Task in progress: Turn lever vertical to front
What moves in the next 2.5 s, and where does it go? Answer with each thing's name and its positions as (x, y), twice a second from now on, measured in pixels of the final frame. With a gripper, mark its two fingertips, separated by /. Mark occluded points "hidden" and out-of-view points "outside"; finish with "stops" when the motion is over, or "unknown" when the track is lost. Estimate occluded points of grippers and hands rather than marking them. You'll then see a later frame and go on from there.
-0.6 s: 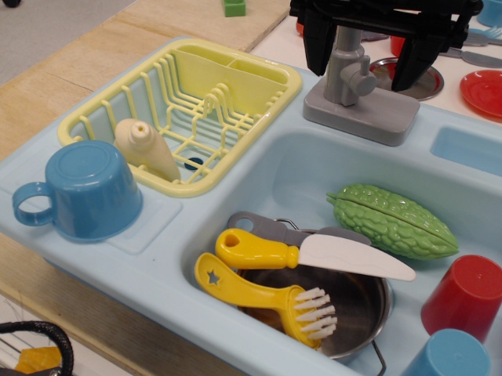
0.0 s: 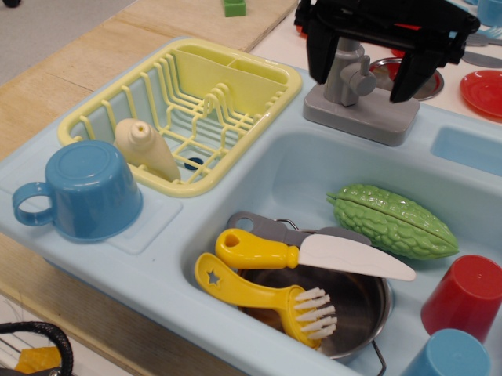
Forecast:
black robot gripper: (320, 83)/(396, 101) (333, 67)/(401, 83) (346, 70)/(384, 80) (353, 76)/(368, 79) (328, 100)/(343, 102) (293, 135)/(307, 136)

